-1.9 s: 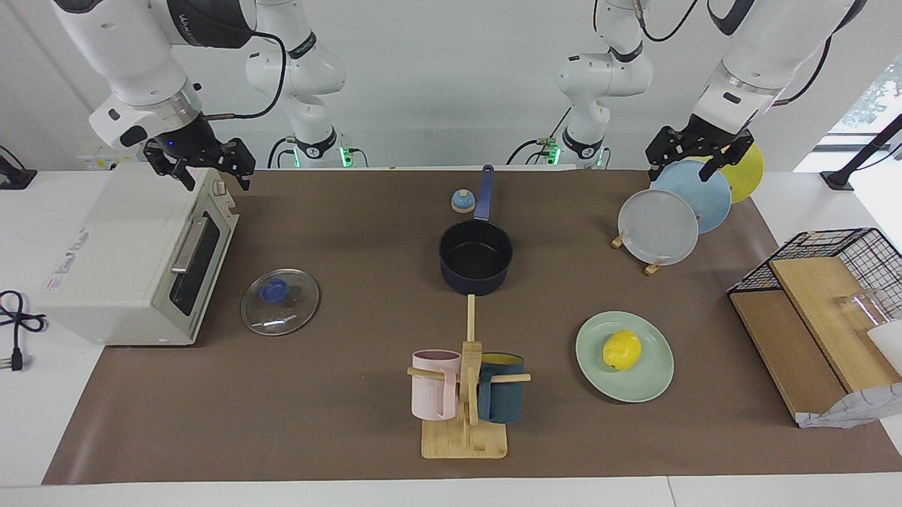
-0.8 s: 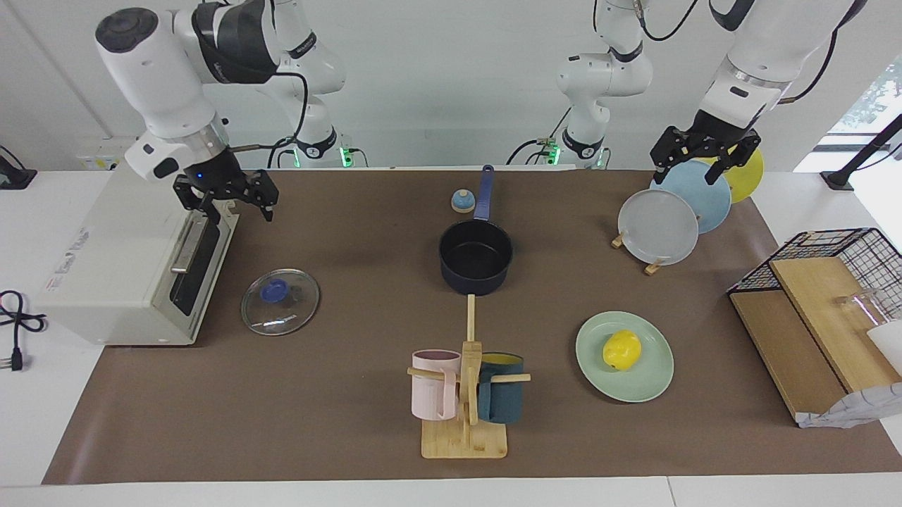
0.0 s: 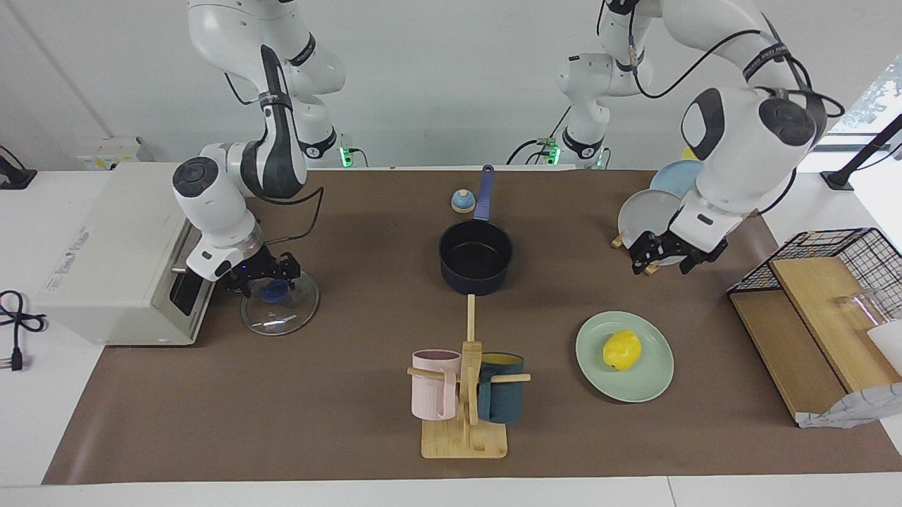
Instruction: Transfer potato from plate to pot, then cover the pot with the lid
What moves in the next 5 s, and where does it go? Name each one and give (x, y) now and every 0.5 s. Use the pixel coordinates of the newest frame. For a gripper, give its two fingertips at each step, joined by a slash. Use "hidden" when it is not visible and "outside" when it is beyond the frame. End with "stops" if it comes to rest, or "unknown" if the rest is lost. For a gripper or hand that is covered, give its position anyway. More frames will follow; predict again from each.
yellow potato: (622, 351) (622, 351) (622, 351) (622, 351) (622, 351) (621, 351) (624, 330) (597, 278) (518, 253) (480, 248) (473, 252)
glass lid with blue knob: (279, 301) (279, 301) (278, 299) (272, 278) (265, 256) (266, 223) (274, 213) stops
robot's left gripper: (641, 269)/(684, 268) (623, 328)/(666, 331) (620, 333)/(664, 348) (605, 340)/(646, 360) (603, 338)/(642, 360) (605, 345)/(632, 360) (616, 339)/(645, 351) (567, 246)/(597, 243) (483, 238)/(508, 233) (466, 251)/(490, 249) (458, 256)/(481, 255)
robot's right gripper: (250, 295)/(291, 287) (255, 296)/(295, 286) (257, 298)/(293, 289) (262, 295)/(289, 288) (245, 254)/(276, 246) (238, 207)/(271, 198) (256, 206)/(288, 199) stops

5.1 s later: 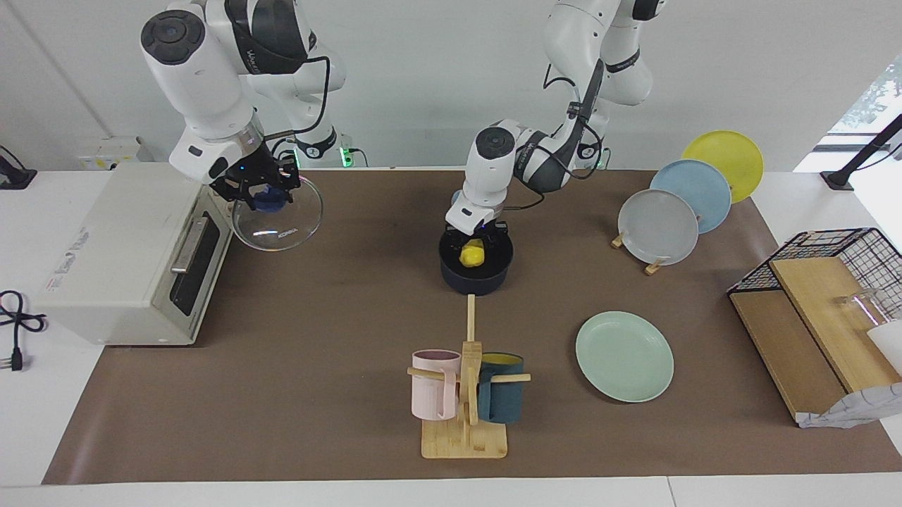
glass lid with blue knob: (276, 213) (281, 213) (296, 221) (416, 221) (480, 241) (481, 244) stops
robot's left gripper: (458, 256)/(482, 255) (457, 255)/(485, 254) (496, 233)/(537, 231) (623, 215)/(669, 215) (653, 203)/(699, 202) (650, 189)/(697, 188) (660, 182)/(707, 181) (661, 183)/(709, 182) stops
robot's right gripper: (256, 207)/(289, 200) (262, 206)/(295, 200) (272, 214)/(305, 208) (401, 208)/(433, 207) (476, 233)/(503, 231) (470, 234)/(497, 234) (463, 232)/(489, 232) (463, 236)/(489, 236) stops

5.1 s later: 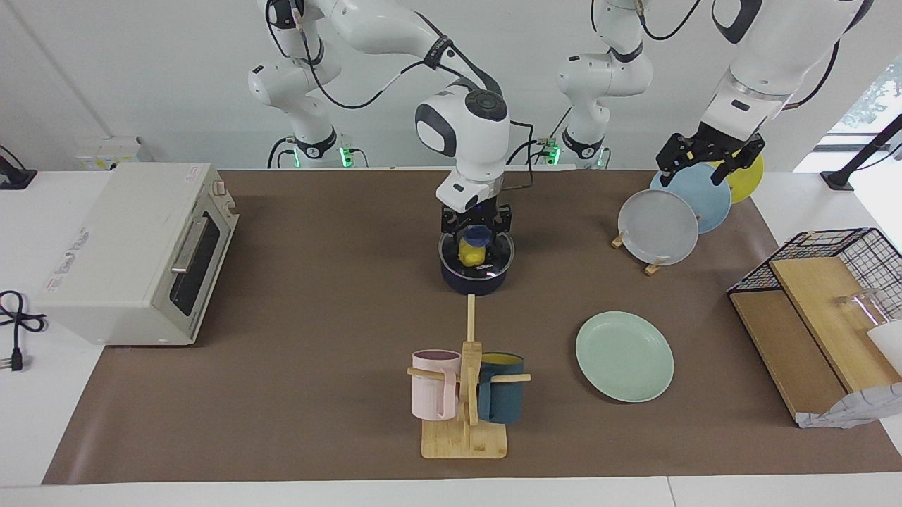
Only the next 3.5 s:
robot's right gripper: (456, 243)/(491, 243) (439, 230)/(482, 231) (342, 204)/(392, 206) (253, 160)/(306, 163) (210, 179)/(263, 179) (203, 181)/(256, 182) (191, 183)/(244, 185) (178, 182)/(230, 186)

